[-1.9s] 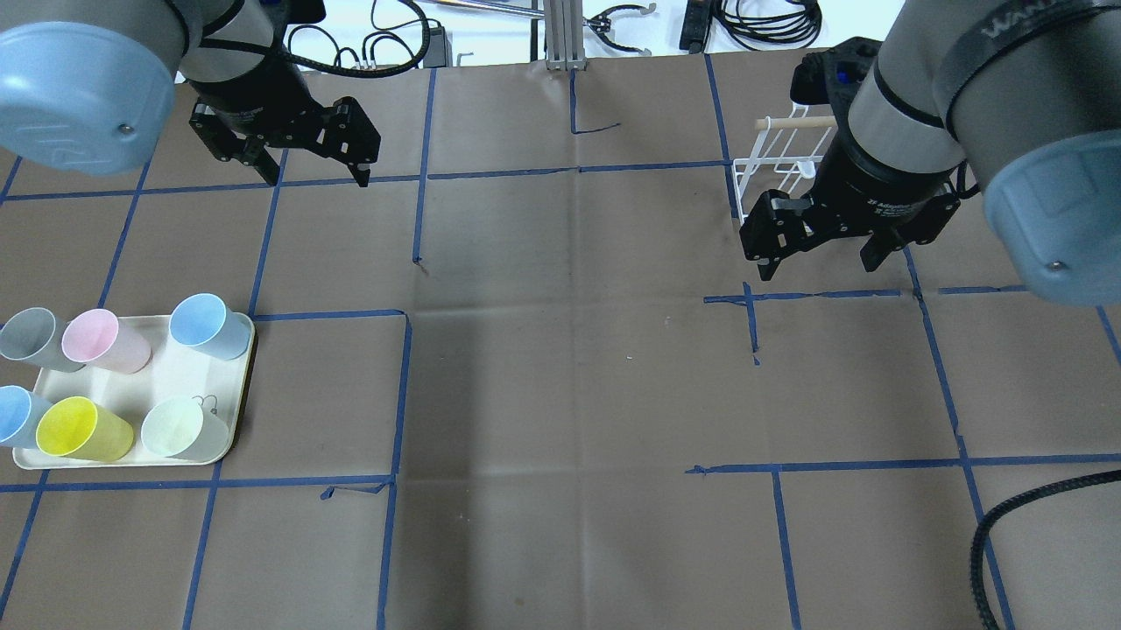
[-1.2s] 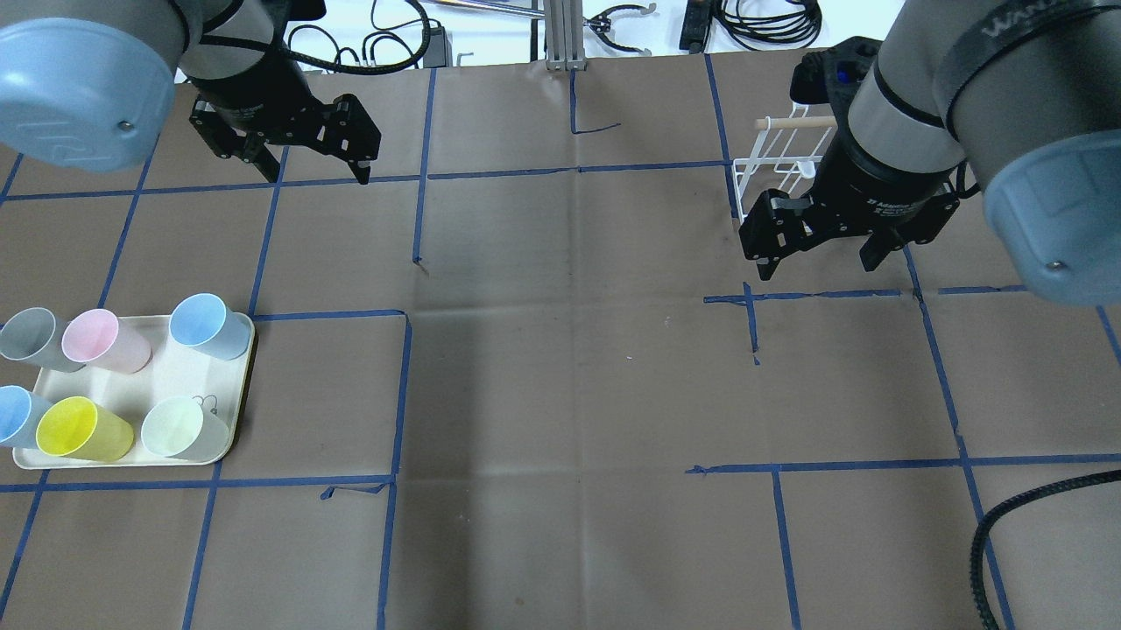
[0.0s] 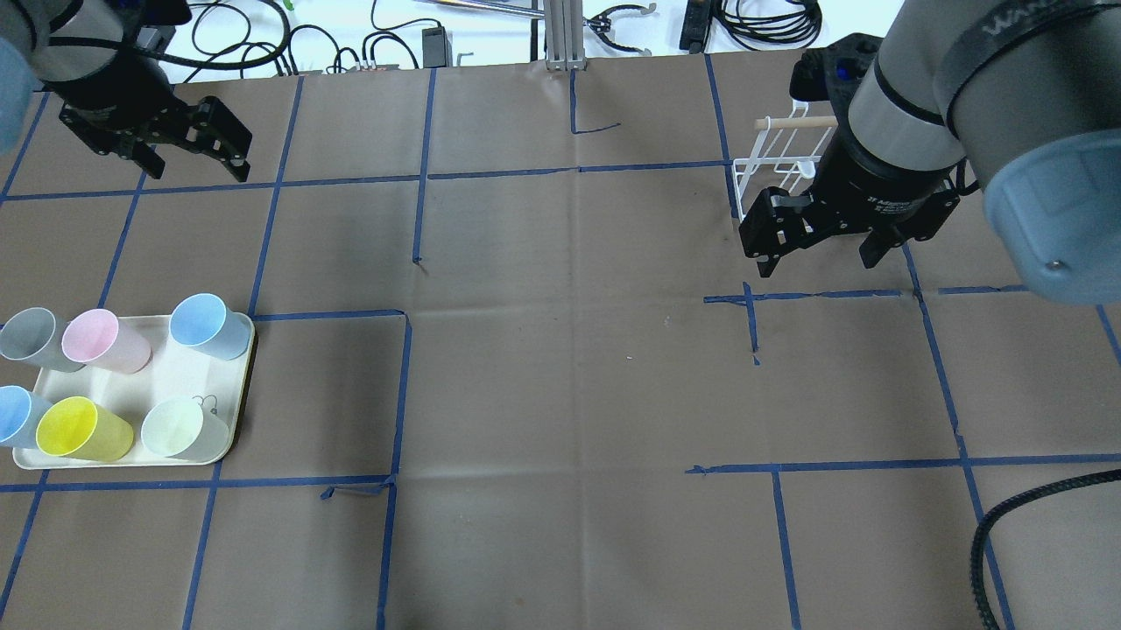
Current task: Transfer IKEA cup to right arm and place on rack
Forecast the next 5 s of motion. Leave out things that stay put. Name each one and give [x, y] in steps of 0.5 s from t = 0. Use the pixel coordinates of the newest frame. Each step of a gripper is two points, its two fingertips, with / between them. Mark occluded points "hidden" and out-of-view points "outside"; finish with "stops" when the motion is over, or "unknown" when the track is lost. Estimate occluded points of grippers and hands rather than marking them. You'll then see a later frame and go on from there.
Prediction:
light blue cup: [210, 327] [210, 327] [210, 327] [210, 327] [210, 327] [210, 327] [210, 327] [204, 322] [195, 315] [191, 281] [192, 231]
robot's left gripper: [165, 173]/[244, 175] [87, 210]/[162, 215] [94, 225]/[166, 228] [144, 227]/[215, 227] [172, 274]/[239, 274] [184, 315]/[248, 313] [195, 324]/[253, 322] [212, 325]/[242, 324] [218, 314]/[220, 314] [187, 284]/[189, 284] [142, 214]/[144, 214]
robot's right gripper: [765, 269]/[859, 262] [763, 269]/[857, 262] [763, 270]/[857, 262] [764, 270]/[857, 263] [763, 270]/[856, 263] [761, 272]/[854, 265] [760, 271]/[853, 264] [759, 267]/[852, 261] [748, 244]/[839, 240] [694, 173]/[776, 189] [613, 106]/[671, 169]

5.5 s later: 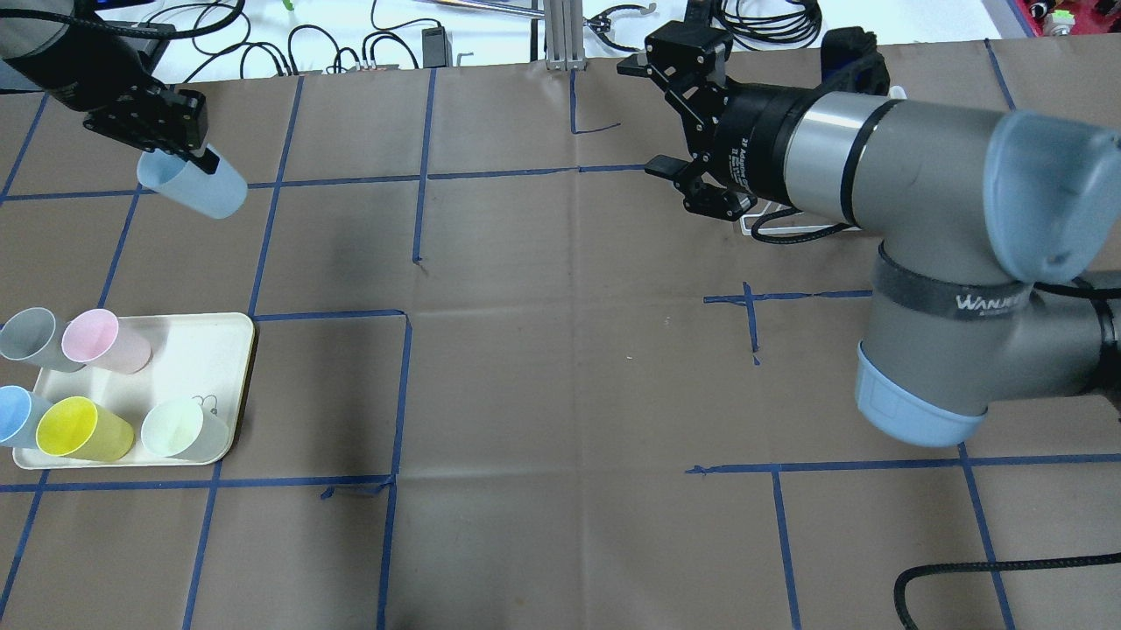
light blue cup: [193, 180] [291, 144] [389, 108] [461, 92] [492, 108] [524, 125] [542, 133] stops
robot's left gripper: [214, 167]/[216, 167] [322, 106]/[324, 105] [415, 80]/[416, 80] [462, 104]/[463, 104] [503, 143]/[505, 144] [530, 154]/[531, 155] [546, 145]/[547, 146] stops
robot's right gripper: [628, 69]/[651, 160] [654, 63]/[664, 151] [625, 68]/[631, 153] [630, 82]/[635, 164] [638, 83]/[636, 164] [623, 93]/[620, 172] [610, 102]/[611, 177] [590, 94]/[594, 169] [576, 94]/[582, 167] [570, 93]/[576, 166] [563, 90]/[570, 163]

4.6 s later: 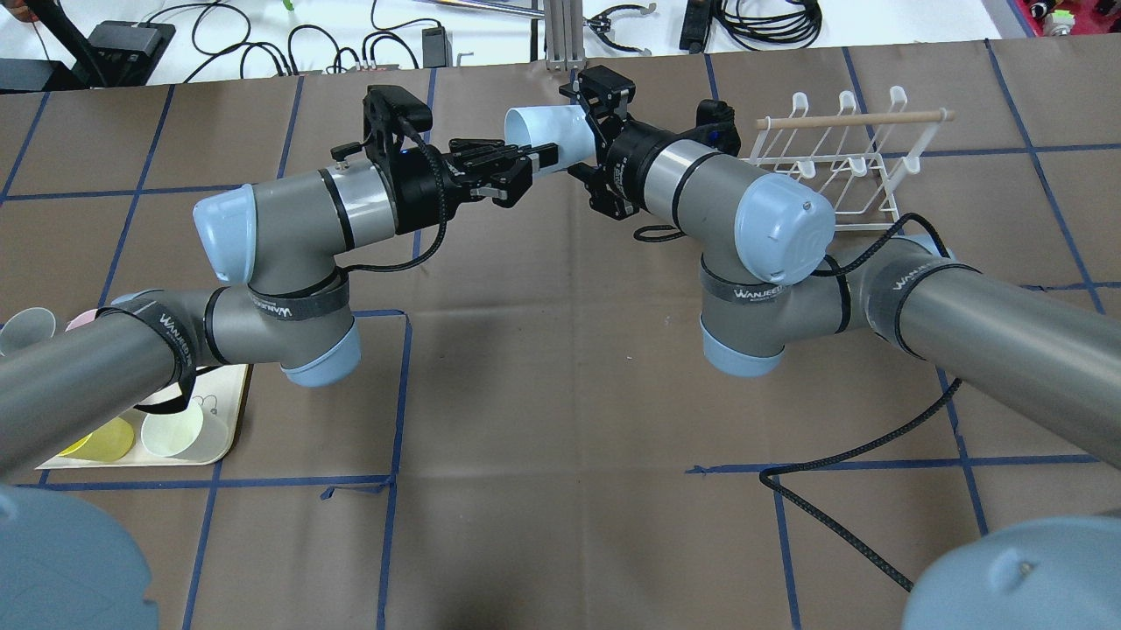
light blue cup: [550, 137] [550, 137] [550, 137] [546, 135] [542, 135] [540, 134] [542, 132] [577, 113] [649, 86] [740, 61] [797, 32]
robot's left gripper: [552, 151]/[553, 152] [551, 151]/[553, 151] [551, 150]/[552, 151] [551, 150]/[552, 150] [550, 147]/[552, 148] [532, 135]/[559, 147] [485, 125]/[526, 143] [375, 108]/[411, 116] [324, 112]/[365, 105] [325, 115]/[378, 97] [324, 134]/[391, 116]
robot's right gripper: [568, 92]/[574, 165] [560, 91]/[567, 164] [554, 94]/[561, 166] [549, 98]/[555, 158] [541, 101]/[547, 156] [539, 103]/[545, 157] [537, 103]/[544, 157] [575, 69]/[586, 121] [634, 52]/[670, 82] [716, 46]/[765, 53] outside/[845, 2]

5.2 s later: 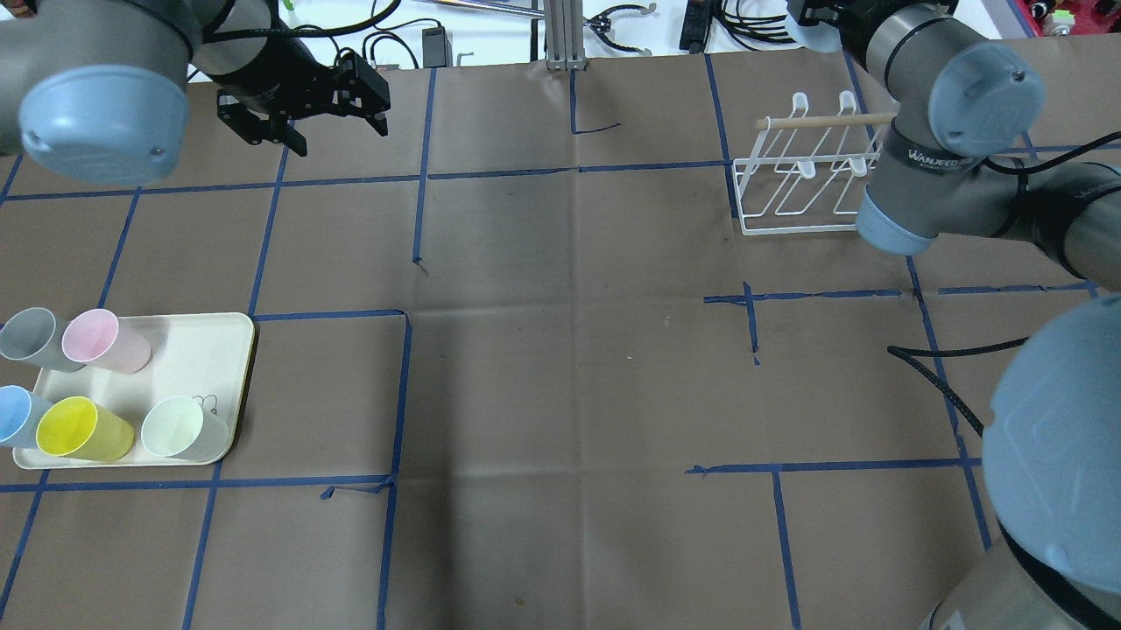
light blue cup: [816, 19] [814, 27] [811, 48] [808, 65] [805, 78] [799, 97] [793, 128] [793, 128] [793, 128] hidden [793, 128]
robot's left gripper: [305, 151]/[378, 132] [270, 190]/[352, 173] [239, 240]/[324, 229] [162, 305]/[244, 297] [97, 370]/[174, 365] [113, 389]/[186, 387] [159, 409]/[226, 407] [179, 421]/[243, 419] [184, 429]/[247, 428] [176, 432]/[233, 431] [197, 425]/[200, 425]
robot's right gripper: outside [798, 3]/[847, 3] [790, 33]/[837, 33] [787, 49]/[834, 49] [783, 68]/[829, 68] [779, 69]/[833, 69] [779, 56]/[842, 57] [781, 2]/[848, 5] outside/[758, 13] [619, 15]/[660, 64] [604, 54]/[627, 116]

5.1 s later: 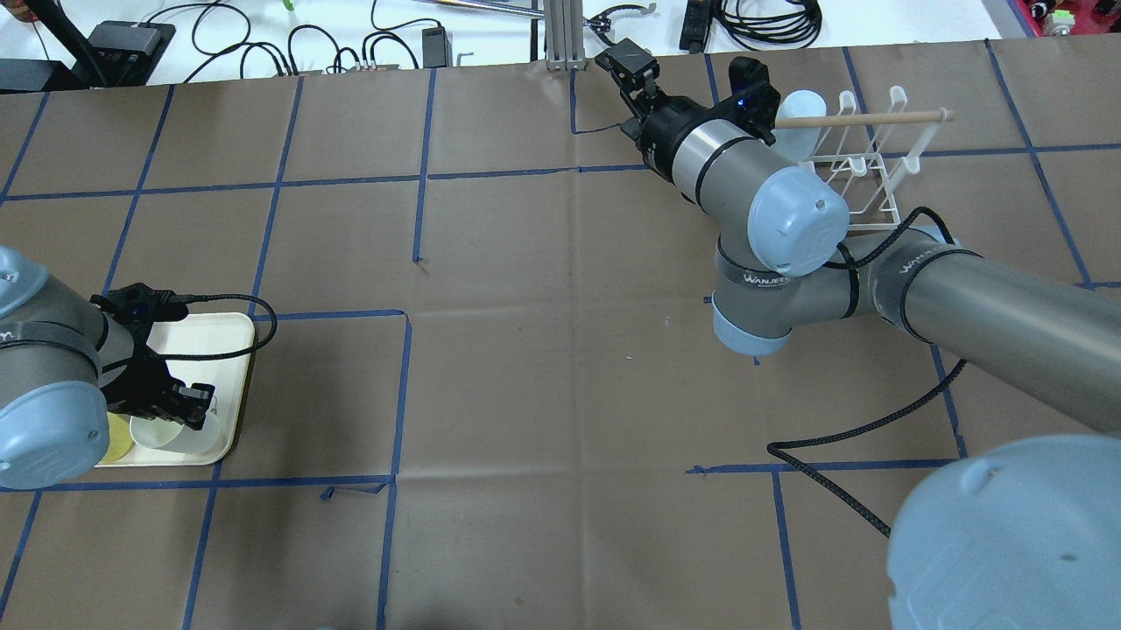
pale greenish-white cup: [175, 425] [136, 384] [94, 302] [152, 181] [269, 74] [376, 31] [428, 61] [466, 102] [506, 109] [515, 128] [515, 130]
robot's left gripper: [195, 423]/[197, 423] [165, 392]/[168, 392] [106, 300]/[108, 300] [161, 174]/[163, 174] [270, 64]/[271, 64] [383, 38]/[384, 39] [435, 104]/[436, 104] [467, 123]/[468, 124] [508, 131]/[509, 132] [517, 151]/[518, 152] [517, 153]/[518, 154]
robot's right gripper: [604, 58]/[626, 121] [606, 65]/[624, 129] [607, 63]/[624, 128] [608, 50]/[625, 117] [608, 40]/[625, 108] [604, 41]/[622, 110] [602, 44]/[619, 112] [591, 55]/[595, 129] [568, 69]/[573, 140] [553, 80]/[560, 150] [546, 77]/[554, 147]

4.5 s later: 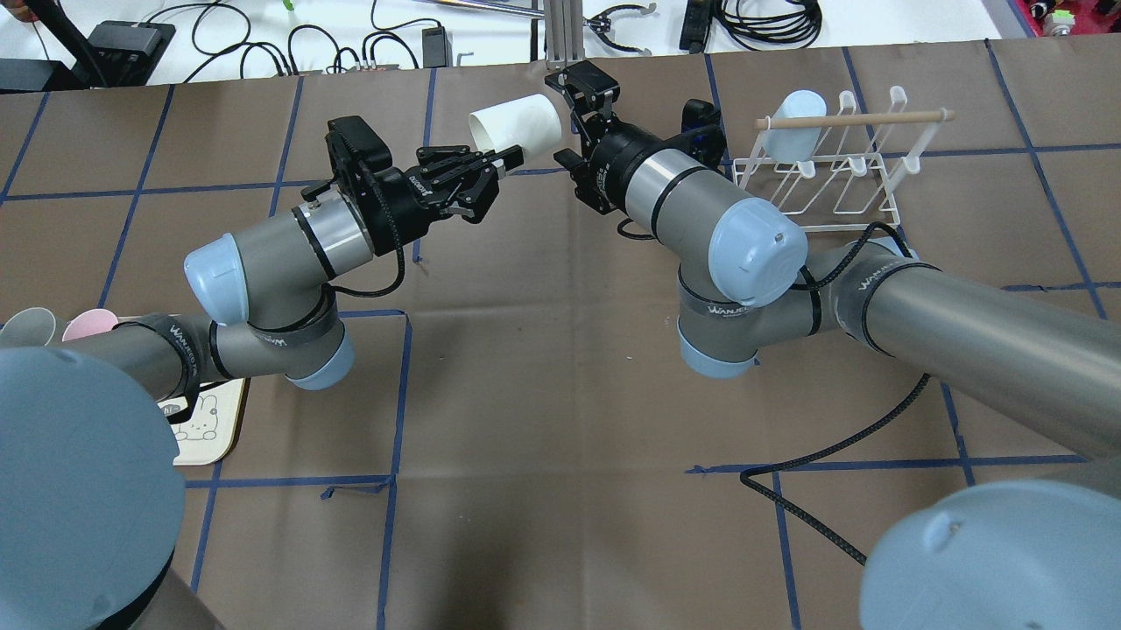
robot's left gripper: [517, 151]/[518, 152] [517, 153]/[518, 154] [517, 153]/[518, 154] [517, 153]/[518, 154] [516, 152]/[517, 153] [516, 151]/[517, 152] [516, 151]/[517, 152] [515, 149]/[516, 150] [510, 141]/[513, 143] [495, 130]/[518, 146] [466, 123]/[505, 148]
robot's right gripper: [553, 80]/[560, 150] [546, 77]/[554, 147] [541, 85]/[550, 153] [528, 83]/[539, 150] [516, 89]/[529, 154] [516, 92]/[528, 156] [516, 91]/[528, 154] [515, 94]/[526, 149] stops

